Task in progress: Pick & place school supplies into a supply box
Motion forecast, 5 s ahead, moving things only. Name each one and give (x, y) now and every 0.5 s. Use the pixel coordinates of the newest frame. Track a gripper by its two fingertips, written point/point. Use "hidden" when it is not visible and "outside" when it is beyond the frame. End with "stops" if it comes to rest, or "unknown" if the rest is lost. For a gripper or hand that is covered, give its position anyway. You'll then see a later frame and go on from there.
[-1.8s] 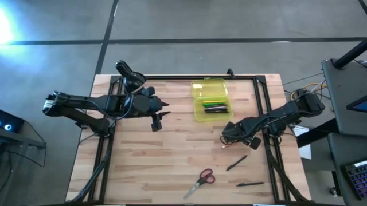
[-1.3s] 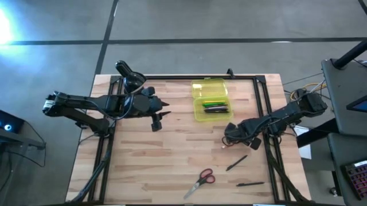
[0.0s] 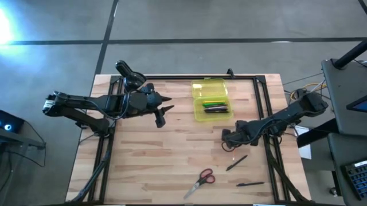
orange pencil: (233, 142) (221, 138) (213, 125) (212, 110) (215, 106) (216, 108) (216, 111) (214, 114) stops
robot's left gripper: (172, 99)/(174, 105) (172, 98)/(174, 104) (172, 98)/(174, 104) (172, 98)/(174, 104) (171, 92)/(174, 98) stops
robot's right gripper: (234, 140)/(235, 140) (218, 137)/(219, 137) (211, 121)/(211, 121) (209, 107)/(209, 107) (212, 104)/(212, 103) (207, 109)/(207, 109) (210, 114)/(210, 113) (210, 118)/(210, 118) stops

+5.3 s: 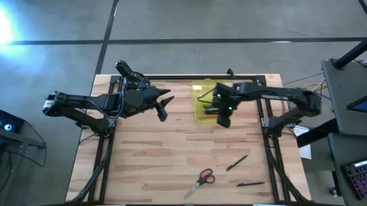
black pen: (237, 163) (237, 163) (237, 163) (237, 163) (237, 163) (237, 163) (236, 163) (236, 162) (236, 161) (218, 145) (218, 116)
robot's left gripper: (171, 91)/(174, 96) (171, 91)/(174, 96) (167, 109)/(168, 115) (166, 111)/(167, 116) (166, 111)/(167, 116) (166, 111)/(167, 116) (166, 110)/(167, 116) (166, 110)/(167, 116) (168, 109)/(169, 115) (170, 105)/(172, 111) (171, 103)/(173, 108)
robot's right gripper: (217, 121)/(217, 120) (228, 137)/(229, 136) (237, 150)/(239, 151) (236, 162)/(239, 163) (236, 165)/(239, 165) (235, 163)/(238, 164) (234, 161)/(238, 162) (233, 158)/(236, 158) (233, 158)/(234, 158) (220, 148)/(220, 148) (218, 117)/(218, 116)

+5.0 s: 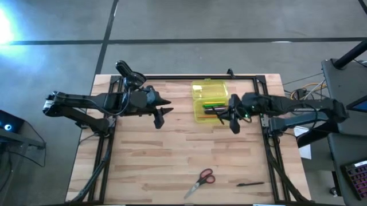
robot's left gripper: (171, 103)/(173, 108) (172, 102)/(174, 107) (172, 100)/(174, 105) (171, 99)/(174, 104) (171, 98)/(173, 103) (170, 97)/(173, 102) (170, 97)/(173, 102) (170, 97)/(173, 102) (170, 97)/(173, 102) (171, 99)/(173, 104) (174, 111)/(176, 116)
robot's right gripper: (218, 117)/(218, 116) (213, 117)/(213, 117) (214, 109)/(214, 109) (217, 109)/(217, 108) (217, 111)/(217, 111) (216, 112)/(216, 112) (218, 112)/(218, 111) (223, 114)/(222, 111) (221, 113)/(221, 111) (226, 120)/(227, 118) (235, 137)/(236, 136)

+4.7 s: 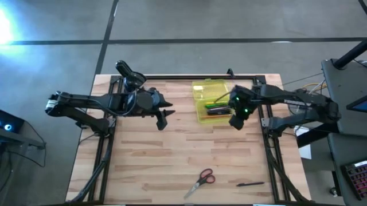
black pen: (251, 184) (251, 184) (251, 184) (251, 184) (251, 184) hidden hidden (240, 175) stops
robot's left gripper: (173, 105)/(175, 110) (174, 117)/(174, 122) (172, 122)/(172, 124) (173, 130)/(173, 130) (173, 136)/(173, 136) (173, 138)/(173, 138) (173, 137)/(173, 137) stops
robot's right gripper: (231, 125)/(231, 124) (233, 145)/(234, 144) (244, 169)/(244, 168) (249, 190)/(249, 188) (255, 189)/(255, 189) (259, 171)/(259, 171) (248, 164)/(248, 164) (237, 158)/(237, 158) (235, 161)/(239, 158) (234, 169)/(238, 166) (236, 171)/(239, 169)

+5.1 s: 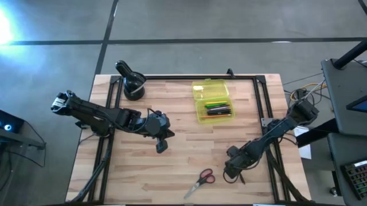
black pen: (240, 175) (239, 172) (227, 159) (216, 131) (216, 109) (217, 103) (218, 104) (218, 107) (219, 110) (220, 111) (220, 112)
robot's left gripper: (174, 135)/(174, 135) (174, 135)/(174, 135) (174, 135)/(174, 135) (174, 131)/(174, 131) (174, 115)/(174, 115) (173, 112)/(173, 112) stops
robot's right gripper: (237, 171)/(239, 169) (237, 170)/(237, 170) (227, 160)/(227, 160) (215, 129)/(215, 129) (212, 107)/(212, 107) (217, 102)/(217, 102) (217, 104)/(217, 104) (216, 106)/(216, 106) (216, 107)/(216, 107) (219, 111)/(219, 111) (219, 113)/(219, 112)

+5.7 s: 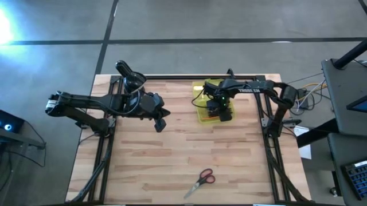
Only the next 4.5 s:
robot's left gripper: (170, 113)/(170, 113) (170, 113)/(170, 113) (169, 113)/(169, 113) (169, 114)/(169, 114) (171, 123)/(171, 123) (179, 150)/(179, 150) (176, 171)/(176, 171) (167, 177)/(167, 177) (162, 179)/(162, 179) (161, 180)/(161, 180)
robot's right gripper: (219, 113)/(219, 112) (219, 113)/(218, 111) (219, 118)/(219, 116) (217, 115)/(217, 113) (219, 123)/(219, 121) (216, 137)/(215, 135) (213, 161)/(213, 159) (206, 183)/(204, 179) (203, 179)/(201, 174) (208, 176)/(206, 171)

